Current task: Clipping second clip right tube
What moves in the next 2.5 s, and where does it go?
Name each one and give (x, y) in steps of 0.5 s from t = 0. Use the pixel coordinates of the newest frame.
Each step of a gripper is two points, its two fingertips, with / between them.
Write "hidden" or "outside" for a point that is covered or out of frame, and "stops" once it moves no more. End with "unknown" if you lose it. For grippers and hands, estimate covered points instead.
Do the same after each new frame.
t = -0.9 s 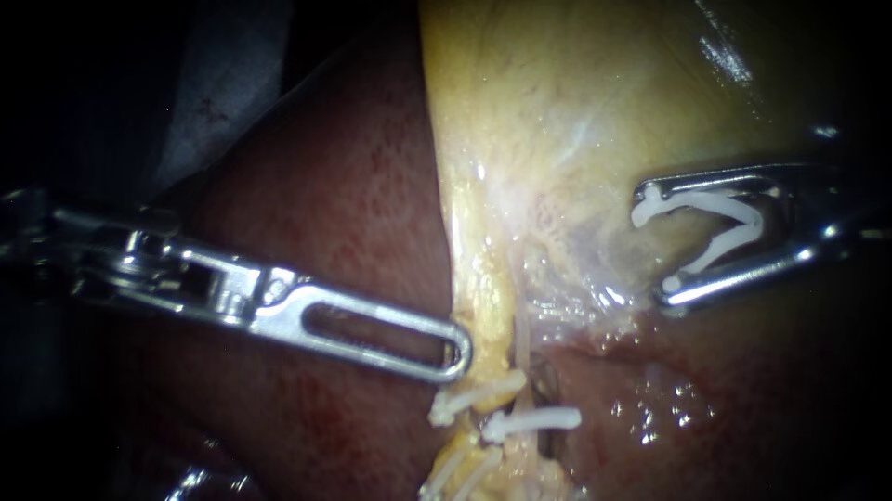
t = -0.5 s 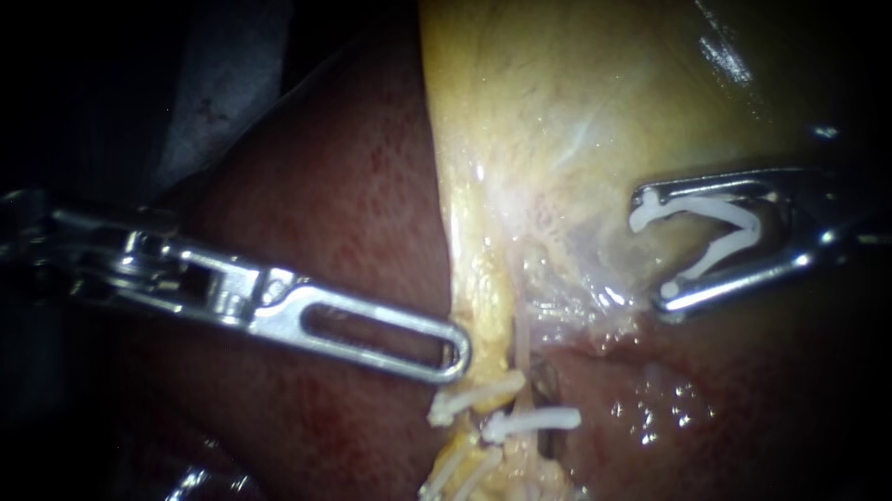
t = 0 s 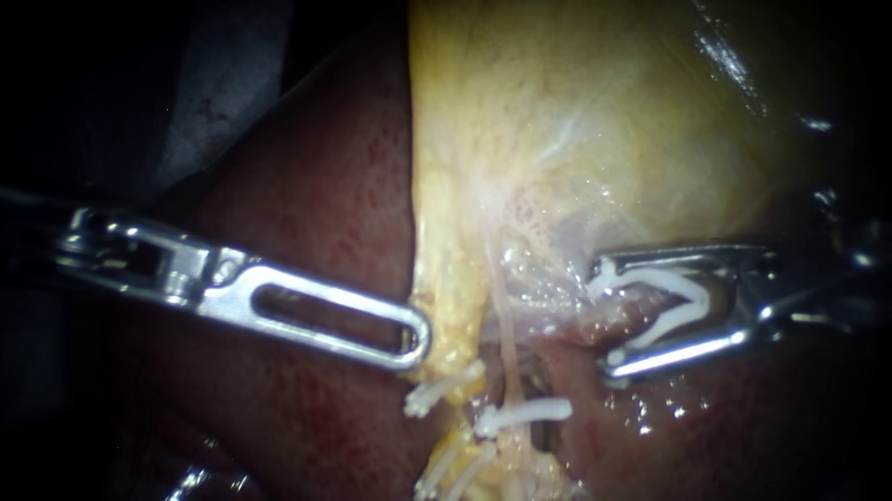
white surgical clip: (652, 310) (612, 333) (572, 355) (537, 372) (527, 365) (517, 359)
left gripper: (429, 338)/(421, 342) (418, 330)/(409, 335) (406, 322)/(398, 327) (397, 316)/(389, 321) stops
right gripper: (594, 263)/(604, 373) (556, 292)/(564, 391) (518, 321)/(525, 410) (486, 344)/(491, 420) (475, 345)/(479, 398) (464, 347)/(467, 376)

